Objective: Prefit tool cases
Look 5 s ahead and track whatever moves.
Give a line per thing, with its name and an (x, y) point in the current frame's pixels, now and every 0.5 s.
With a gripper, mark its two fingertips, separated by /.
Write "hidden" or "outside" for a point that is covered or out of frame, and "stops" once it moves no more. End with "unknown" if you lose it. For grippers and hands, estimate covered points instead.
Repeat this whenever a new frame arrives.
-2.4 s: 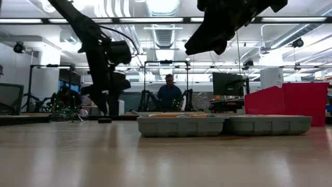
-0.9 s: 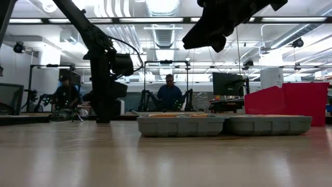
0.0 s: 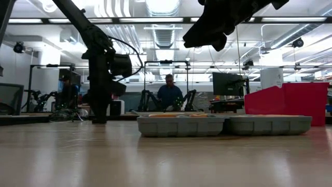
black tape roll: (99, 121) (119, 115) (139, 109) (159, 103) (160, 109) (161, 114) (161, 117) stops
robot's left gripper: (102, 124)/(102, 124) (116, 96)/(116, 96) (162, 49)/(163, 48) (160, 97)/(160, 97) (164, 102)/(164, 102) (162, 114)/(162, 112) (156, 114)/(158, 103) (156, 114)/(158, 110) (158, 128)/(159, 125) (164, 113)/(166, 108) (163, 105)/(161, 103)
robot's right gripper: (184, 40)/(185, 45) (204, 56)/(206, 58) (217, 49)/(218, 52) (224, 52)/(225, 54) (224, 51)/(225, 54) (222, 49)/(223, 52) (223, 49)/(224, 52) (222, 49)/(223, 51) stops

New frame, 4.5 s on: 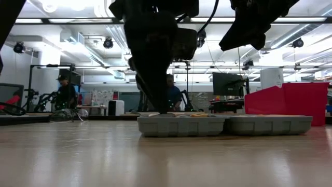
robot's left gripper: (164, 113)/(166, 108) (163, 105)/(161, 103) (166, 111)/(165, 110) (168, 111)/(168, 111) (167, 127)/(167, 127) (174, 107)/(174, 107) (167, 124)/(167, 124) (167, 111)/(167, 111) (148, 114)/(148, 114) (153, 110)/(153, 109) (159, 106)/(159, 106)

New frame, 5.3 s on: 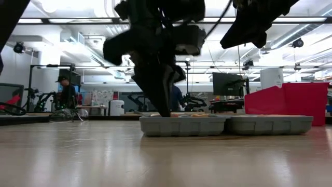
robot's left gripper: (164, 115)/(164, 115) (170, 106)/(170, 106) (166, 106)/(159, 105) (168, 108)/(153, 106) (167, 112)/(156, 110) (168, 121)/(155, 120) (168, 114)/(157, 112) (167, 112)/(155, 111) (169, 127)/(156, 127) (170, 110)/(159, 110) (169, 110)/(155, 110)

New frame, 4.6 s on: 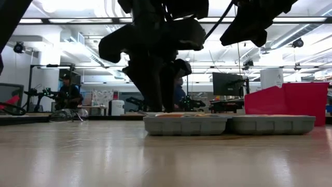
robot's left gripper: (168, 111)/(157, 110) (169, 110)/(156, 110) (166, 126)/(153, 128) (171, 111)/(160, 111) (163, 113)/(154, 113) (148, 114)/(142, 114) (148, 103)/(147, 101) (146, 93)/(148, 88) (128, 119)/(138, 110) (141, 112)/(151, 101) (136, 117)/(146, 107)
robot's right gripper: (221, 42)/(222, 44) (221, 41)/(222, 45) (221, 42)/(222, 44) (221, 41)/(222, 44) (221, 41)/(222, 43) (221, 41)/(222, 44) (235, 57)/(236, 58) (255, 87)/(256, 89) (273, 99)/(273, 102) (296, 107)/(294, 109) (301, 109)/(298, 111)

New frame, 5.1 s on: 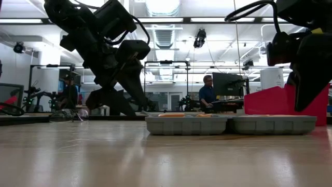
black tape roll: (164, 119) (161, 119) (145, 119) (121, 118) (114, 118) (113, 118) (114, 118) (116, 118) (117, 118) (114, 118) (111, 115)
grey plastic tool case: (231, 125) (228, 125) (207, 125) (173, 124) (164, 123) (162, 123) (164, 123) (166, 123) (169, 123) (172, 124) (176, 125)
robot's left gripper: (135, 117)/(146, 107) (134, 118)/(144, 106) (120, 114)/(128, 105) (103, 110)/(110, 100) (105, 111)/(114, 103) (107, 113)/(117, 106) (122, 119)/(131, 114) (128, 116)/(135, 111) (130, 124)/(137, 120) (135, 121)/(136, 120) (141, 116)/(141, 116)
robot's right gripper: (301, 109)/(299, 111) (318, 125)/(313, 127) (291, 131)/(286, 131) (246, 117)/(244, 118) (236, 108)/(234, 109) (249, 122)/(247, 121) (243, 123)/(242, 123) (244, 124)/(244, 124) (248, 125)/(247, 125) (248, 126)/(248, 125) (258, 129)/(257, 128)

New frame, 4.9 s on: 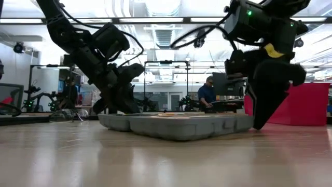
black tape roll: (109, 117) (117, 106) (119, 100) (121, 87) (123, 76) hidden hidden hidden hidden hidden hidden
grey plastic tool case: (175, 126) (181, 122) (178, 117) (171, 109) (169, 105) (160, 105) (146, 109) (135, 112) (137, 114) stops
robot's left gripper: (140, 117)/(140, 117) (147, 106)/(148, 105) (150, 98)/(151, 98) (152, 80)/(153, 80) (157, 69)/(157, 69) (159, 58)/(162, 51) (170, 57)/(176, 38) (148, 68)/(154, 53) (133, 109)/(140, 100) (139, 98)/(144, 90) (155, 28)/(155, 17)
robot's right gripper: (256, 129)/(255, 129) (265, 127)/(263, 128) (252, 124)/(250, 124) (244, 122)/(242, 123) (243, 128)/(242, 128) (230, 129)/(231, 130) (221, 124)/(222, 125) (224, 124)/(224, 124) (213, 95)/(214, 97) (211, 75)/(212, 78) (212, 10)/(211, 14)

